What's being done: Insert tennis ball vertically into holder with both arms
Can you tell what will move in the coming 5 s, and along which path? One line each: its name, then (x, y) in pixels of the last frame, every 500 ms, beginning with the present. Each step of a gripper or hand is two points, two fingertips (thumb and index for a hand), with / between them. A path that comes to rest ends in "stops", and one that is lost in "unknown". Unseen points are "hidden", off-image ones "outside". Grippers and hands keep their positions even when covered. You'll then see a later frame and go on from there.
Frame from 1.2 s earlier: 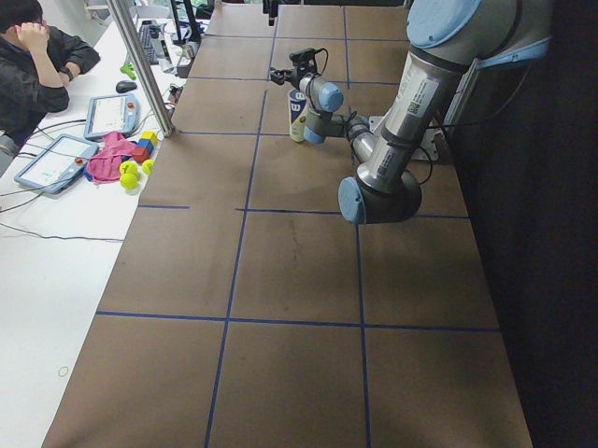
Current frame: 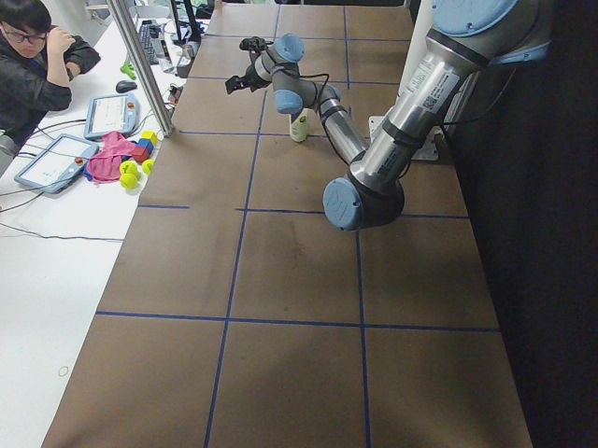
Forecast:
hand on the left: (50, 31)/(59, 29) (42, 36)/(53, 34) (35, 39)/(48, 36) (31, 34)/(46, 28) (29, 32)/(45, 25) stops
robot's left gripper: (229, 93)/(251, 91) (202, 121)/(226, 123) (184, 154)/(211, 150) (182, 218)/(205, 200) (228, 299)/(241, 272) (264, 316)/(273, 285) (268, 318)/(277, 287) stops
robot's right gripper: outside outside outside outside (308, 2)/outside (305, 4)/outside stops

